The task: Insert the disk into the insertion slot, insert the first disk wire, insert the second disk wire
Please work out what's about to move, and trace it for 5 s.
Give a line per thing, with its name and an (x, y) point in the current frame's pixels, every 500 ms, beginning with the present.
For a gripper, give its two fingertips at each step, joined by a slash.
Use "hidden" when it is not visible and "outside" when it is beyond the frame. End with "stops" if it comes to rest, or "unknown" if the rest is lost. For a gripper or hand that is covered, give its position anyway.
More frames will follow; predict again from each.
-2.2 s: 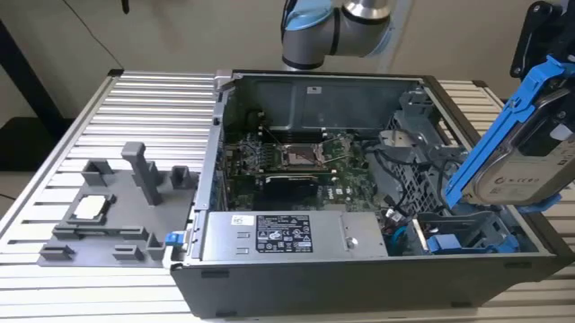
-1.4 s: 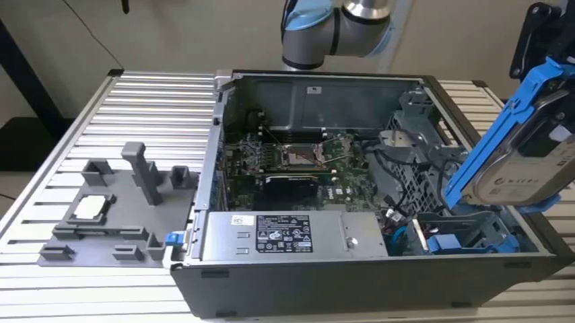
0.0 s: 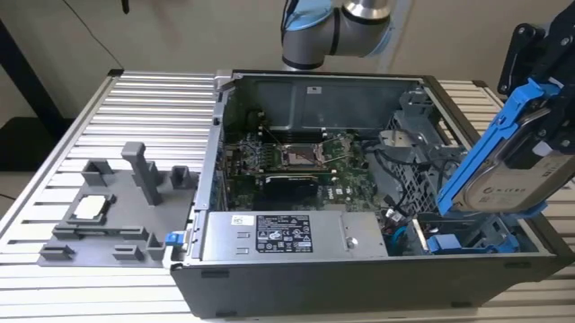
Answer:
hard disk in blue caddy: (527, 159) (521, 164) (518, 167) (514, 171) (511, 175) (509, 178) (506, 181) (502, 186) (499, 190) (496, 194) (494, 197)
gripper: (501, 147)/(516, 164) (496, 150)/(510, 167) (492, 154)/(506, 170) (489, 158)/(502, 174) (485, 160)/(498, 176) (483, 160)/(495, 177) (480, 164)/(492, 181) (477, 169)/(489, 185) (475, 172)/(487, 189) (474, 175)/(485, 192) (473, 178)/(484, 195)

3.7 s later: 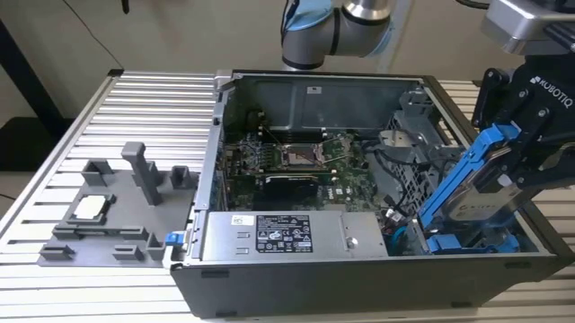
hard disk in blue caddy: (500, 188) (498, 192) (495, 195) (493, 198) (490, 202) (487, 206) (483, 210) (480, 214) (479, 215) (478, 217) (462, 234)
gripper: (476, 171)/(488, 187) (474, 174)/(486, 190) (473, 176)/(485, 193) (471, 180)/(482, 196) (468, 184)/(479, 201) (464, 189)/(475, 205) (461, 194)/(471, 210) (457, 198)/(467, 214) stops

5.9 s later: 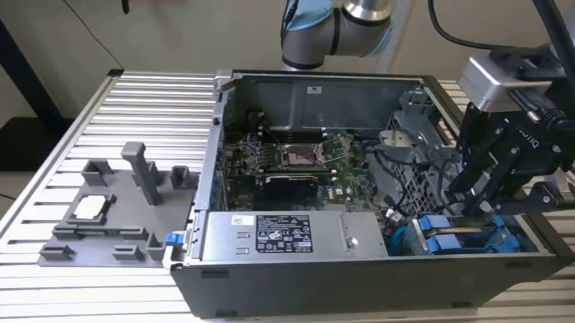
gripper: (460, 189)/(474, 211) (461, 186)/(475, 208) (460, 174)/(472, 196) (467, 169)/(479, 191) (471, 171)/(484, 193) (474, 172)/(488, 193) (479, 171)/(492, 192) (481, 166)/(495, 186) (484, 163)/(498, 184) (490, 164)/(504, 184) (495, 164)/(510, 184)

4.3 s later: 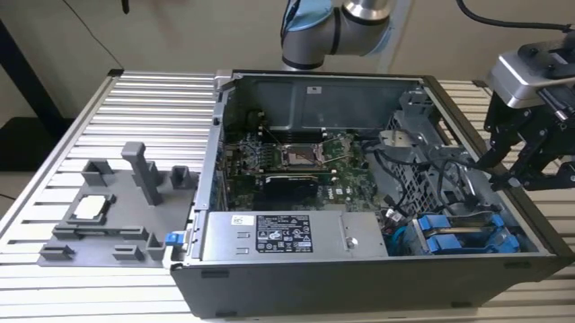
gripper: (488, 163)/(502, 184) (493, 164)/(508, 185) (496, 164)/(511, 184) (497, 164)/(512, 184) (497, 164)/(512, 184) (497, 164)/(511, 183) (501, 171)/(506, 177) stops

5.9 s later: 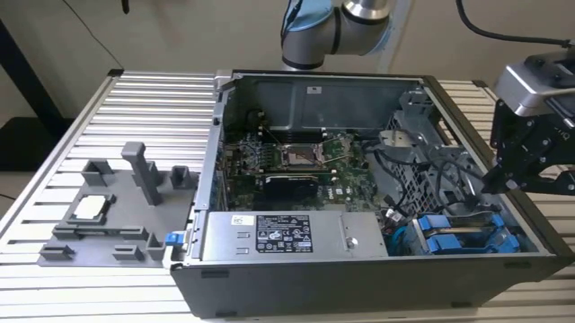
gripper: (494, 180)/(498, 186) (492, 183)/(496, 189) (491, 187)/(495, 193) (482, 190)/(486, 197) (481, 194)/(485, 200) (482, 198)/(486, 204) (483, 199)/(488, 206) (483, 202)/(487, 208) stops

